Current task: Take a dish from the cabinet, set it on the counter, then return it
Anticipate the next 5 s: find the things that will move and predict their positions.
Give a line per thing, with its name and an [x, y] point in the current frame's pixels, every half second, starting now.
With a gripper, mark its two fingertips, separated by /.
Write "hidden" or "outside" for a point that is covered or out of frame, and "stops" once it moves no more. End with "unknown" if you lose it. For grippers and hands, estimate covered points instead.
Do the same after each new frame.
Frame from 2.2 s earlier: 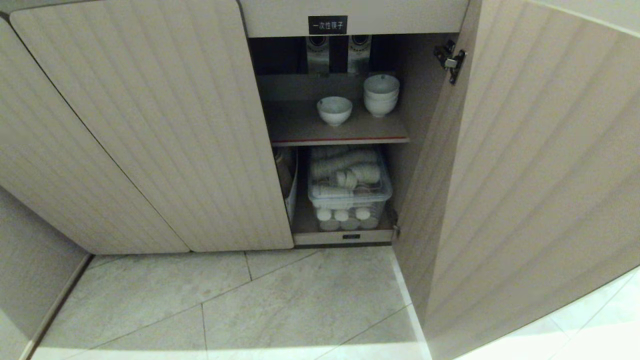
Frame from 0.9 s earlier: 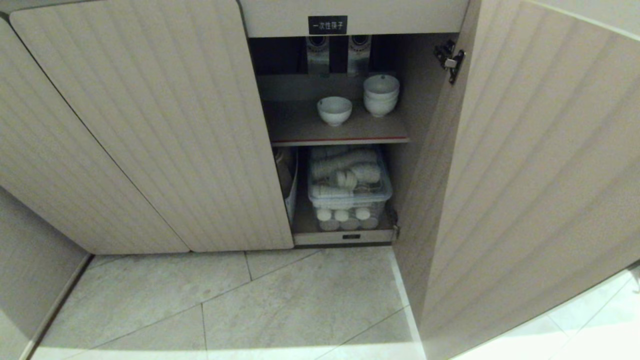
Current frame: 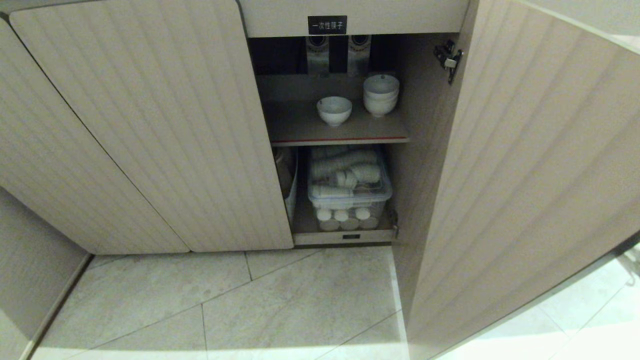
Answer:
ribbed beige cabinet door: [528, 169] [520, 168] [512, 167] [485, 165] [429, 161] [393, 151] [366, 141] [355, 132] [352, 126] [353, 120] [355, 117]
robot's right gripper: [587, 223]/[586, 225] [561, 212]/[559, 214] [526, 185]/[525, 187] [484, 162]/[483, 164] [445, 139]/[445, 140] [417, 128]/[418, 129] [399, 118]/[399, 119] [383, 115]/[384, 115] [374, 108]/[375, 109] [377, 109]/[378, 109] [383, 108]/[384, 108]

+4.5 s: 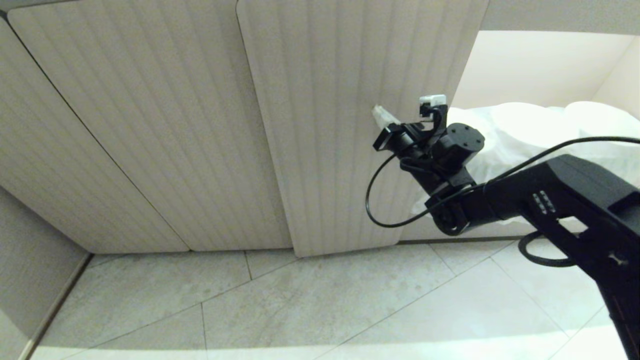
robot's right gripper: [377, 109]/[379, 109] [383, 108]/[385, 108] [388, 111]/[389, 111] [393, 129]/[394, 128] [406, 134]/[407, 134] [440, 164]/[441, 164] [482, 221]/[484, 220] [553, 286]/[554, 286] [608, 343]/[610, 343] outside outside

